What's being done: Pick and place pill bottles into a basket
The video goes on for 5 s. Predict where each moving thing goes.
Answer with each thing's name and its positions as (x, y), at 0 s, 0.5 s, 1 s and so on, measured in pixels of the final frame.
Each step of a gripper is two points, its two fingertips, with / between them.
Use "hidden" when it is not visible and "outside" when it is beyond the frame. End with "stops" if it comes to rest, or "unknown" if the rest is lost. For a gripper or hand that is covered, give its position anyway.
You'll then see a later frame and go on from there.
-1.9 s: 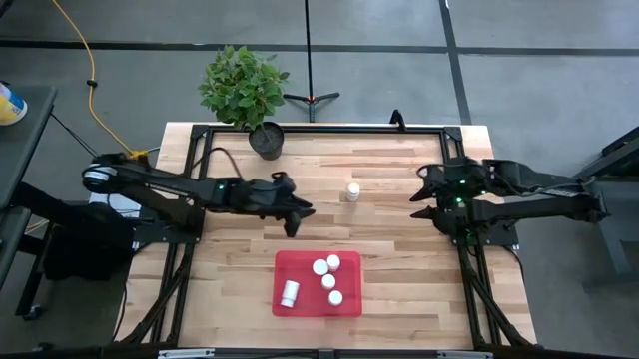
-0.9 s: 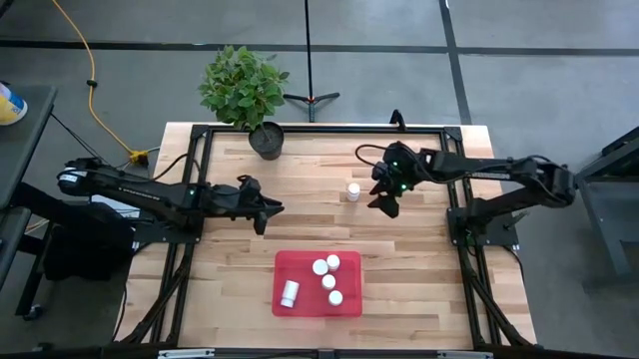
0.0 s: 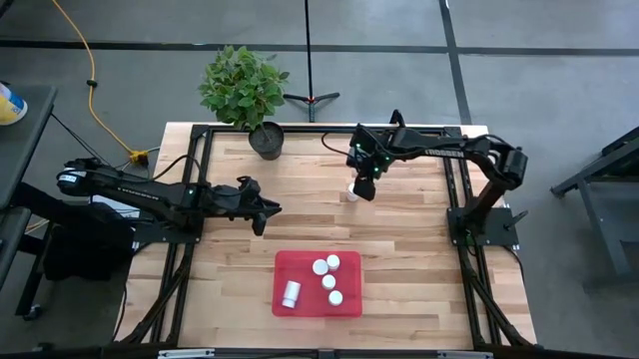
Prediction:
white pill bottle: (352, 191) (352, 191) (352, 191) (352, 191) hidden hidden (336, 208) (326, 240) (319, 263) (312, 286) (316, 289)
robot's right gripper: (353, 189)/(356, 177) (353, 192)/(357, 181) (350, 194)/(355, 181) (349, 197)/(354, 185) (348, 195)/(350, 188) (348, 195)/(350, 187) (333, 207)/(334, 197) (326, 242)/(326, 232) (317, 272)/(317, 262) (308, 289)/(309, 279) (311, 291)/(311, 282)

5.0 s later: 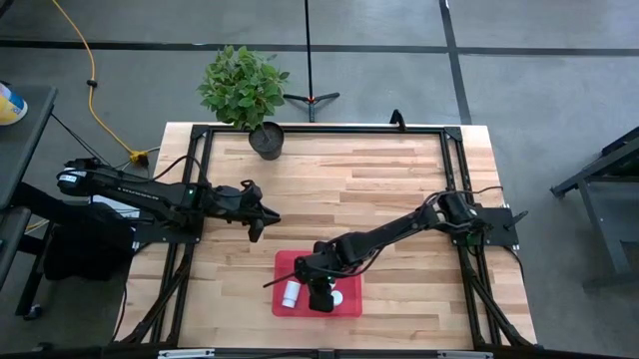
robot's left gripper: (279, 216)/(281, 221) (279, 217)/(280, 222) (279, 219)/(280, 224) (279, 220)/(280, 225) (279, 212)/(279, 217) (266, 200)/(264, 206) (250, 189)/(249, 196) (248, 185)/(248, 192) (248, 195)/(246, 201) stops
robot's right gripper: (311, 291)/(311, 282) (313, 294)/(313, 282) (309, 304)/(307, 288) (294, 288)/(290, 270) (307, 255)/(302, 236) (330, 235)/(323, 216) (359, 206)/(349, 189) (392, 187)/(387, 171) (409, 183)/(406, 169) (414, 176)/(413, 163) (408, 193)/(402, 181)

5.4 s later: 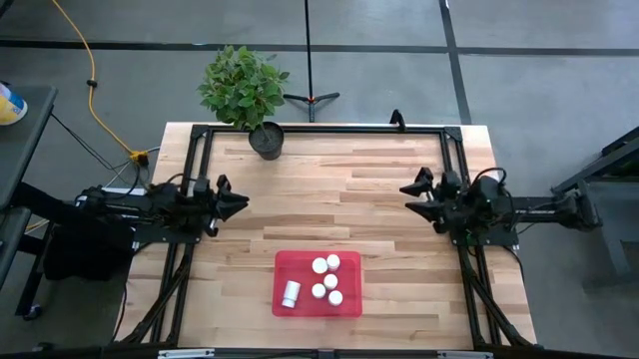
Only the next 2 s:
robot's right gripper: (405, 203)/(399, 189) (396, 201)/(394, 188) (393, 201)/(393, 189) (392, 204)/(393, 189) (391, 208)/(392, 192)

